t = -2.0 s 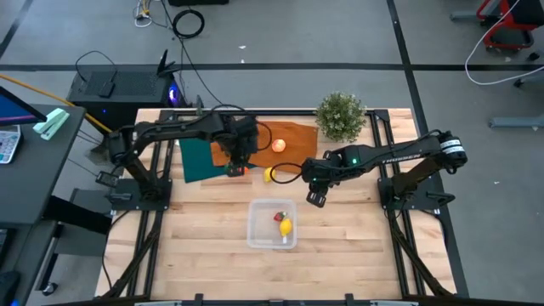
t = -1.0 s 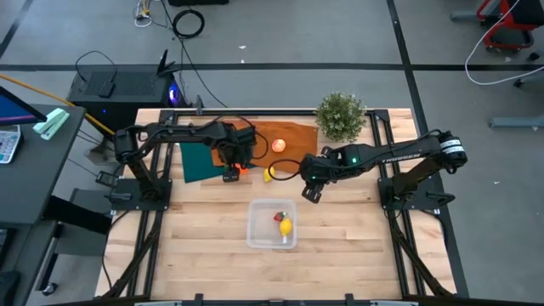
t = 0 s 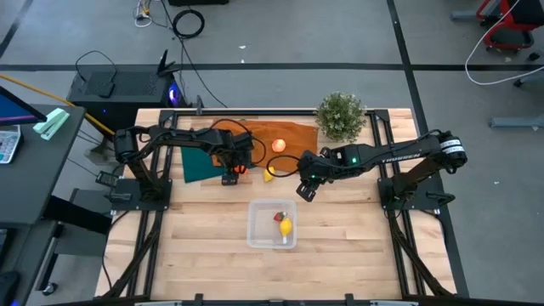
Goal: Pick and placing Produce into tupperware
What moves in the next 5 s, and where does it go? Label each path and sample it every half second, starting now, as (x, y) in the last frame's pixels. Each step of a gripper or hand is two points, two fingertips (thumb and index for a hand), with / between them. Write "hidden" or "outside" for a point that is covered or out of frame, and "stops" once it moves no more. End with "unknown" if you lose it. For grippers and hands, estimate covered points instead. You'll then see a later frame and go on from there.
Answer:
orange toy carrot: (239, 169) (239, 169) (240, 170) (241, 166) (250, 155) (263, 174) (276, 200) (282, 219) (276, 216) (273, 214) (271, 213)
robot's left gripper: (238, 162)/(237, 176) (238, 165)/(237, 175) (237, 166)/(237, 174) (239, 161)/(238, 170) (247, 150)/(247, 159) (262, 169)/(261, 178) (283, 190)/(283, 200) (280, 216)/(280, 225) (273, 209)/(274, 219) (269, 209)/(273, 217) (270, 206)/(274, 214)
robot's right gripper: (301, 180)/(306, 173) (301, 179)/(305, 173) (301, 179)/(305, 173) (302, 180)/(306, 173) (320, 173)/(325, 166) (346, 150)/(353, 145) (351, 149)/(357, 143) (357, 150)/(363, 144) stops

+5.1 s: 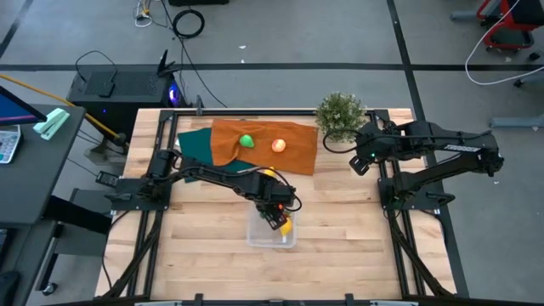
robot's left gripper: (270, 206)/(275, 214) (272, 205)/(277, 215) (280, 176)/(287, 184) (263, 153)/(273, 160) (265, 151)/(275, 157) (261, 157)/(275, 167) (263, 165)/(278, 176) (263, 167)/(277, 178) stops

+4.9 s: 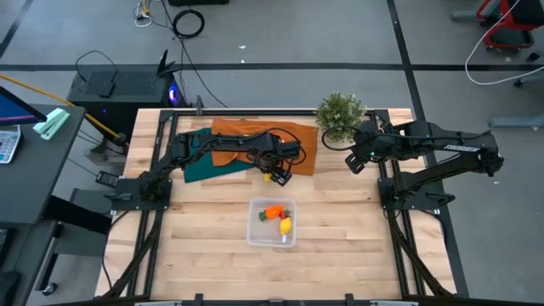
yellow toy lemon: (269, 175) (268, 178) (267, 176) (268, 176) hidden hidden hidden hidden hidden (264, 233) (263, 233)
robot's left gripper: (266, 170)/(274, 176) (266, 174)/(274, 180) (264, 171)/(271, 178) (268, 170)/(275, 177) (273, 193)/(279, 201) (276, 209)/(282, 218) (270, 217)/(273, 229) (264, 217)/(267, 229) (266, 221)/(268, 232) (264, 226)/(265, 237) (264, 225)/(265, 238)
robot's right gripper: (351, 149)/(357, 143) (351, 149)/(357, 143) (356, 148)/(362, 142) (363, 145)/(370, 139) (364, 147)/(371, 142) (363, 159)/(368, 154) (361, 174)/(366, 168) (351, 189)/(356, 182) (350, 195)/(355, 188) stops

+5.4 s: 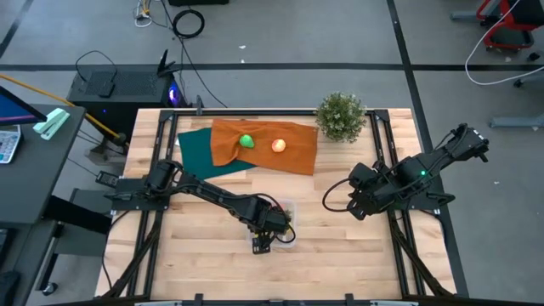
hand on the left: outside outside outside outside outside (243, 293)/(232, 295) (231, 285)/(220, 287) (242, 288)/(234, 285) (238, 288)/(228, 287) (233, 288)/(223, 289) (230, 291)/(221, 292)
robot's left gripper: (264, 224)/(265, 239) (271, 217)/(273, 233) (267, 180)/(275, 194) (258, 148)/(268, 159) (250, 132)/(255, 145) (254, 126)/(252, 139) (242, 134)/(242, 145) (252, 131)/(250, 142) (252, 134)/(250, 144) (244, 140)/(243, 150) (244, 140)/(243, 149)
robot's right gripper: (349, 195)/(354, 188) (349, 195)/(354, 188) (351, 199)/(356, 191) (350, 195)/(354, 188) (342, 186)/(346, 179) (331, 173)/(336, 166) (326, 162)/(332, 157) stops

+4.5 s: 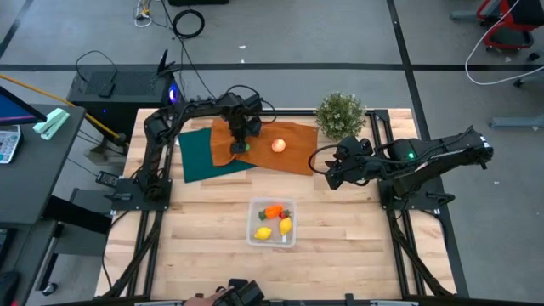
green toy lime: (243, 145) (243, 145) (250, 137) (254, 142) (257, 145) hidden hidden (272, 217) (270, 221) stops
robot's left gripper: (244, 140)/(243, 150) (244, 140)/(243, 149) (251, 131)/(250, 140) (251, 126)/(256, 133) (259, 149)/(262, 158) (272, 183)/(276, 193) (276, 205)/(282, 215) (269, 207)/(278, 215) (266, 212)/(276, 219) (266, 217)/(275, 224) (268, 217)/(277, 224)
robot's right gripper: (326, 162)/(332, 157) (326, 162)/(332, 157) (326, 162)/(332, 157) (328, 162)/(334, 157) (337, 161)/(343, 156) (358, 153)/(364, 147) stops

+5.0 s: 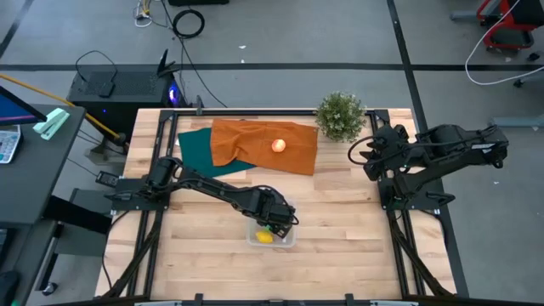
robot's left gripper: (268, 217)/(277, 224) (267, 216)/(278, 225) (273, 216)/(284, 225) (280, 178)/(289, 186) (274, 155)/(281, 163) (265, 137)/(270, 144) (260, 124)/(265, 131) (244, 108)/(248, 114) (234, 104)/(237, 108) (224, 120)/(228, 123) (226, 125)/(230, 129)
robot's right gripper: (360, 153)/(366, 146) (360, 153)/(366, 147) (360, 153)/(366, 147) (360, 153)/(366, 147) (360, 153)/(366, 147) (355, 154)/(360, 148) (332, 155)/(338, 149) (308, 150)/(313, 144) (293, 147)/(297, 142) (281, 139)/(284, 133) (278, 147)/(282, 140)

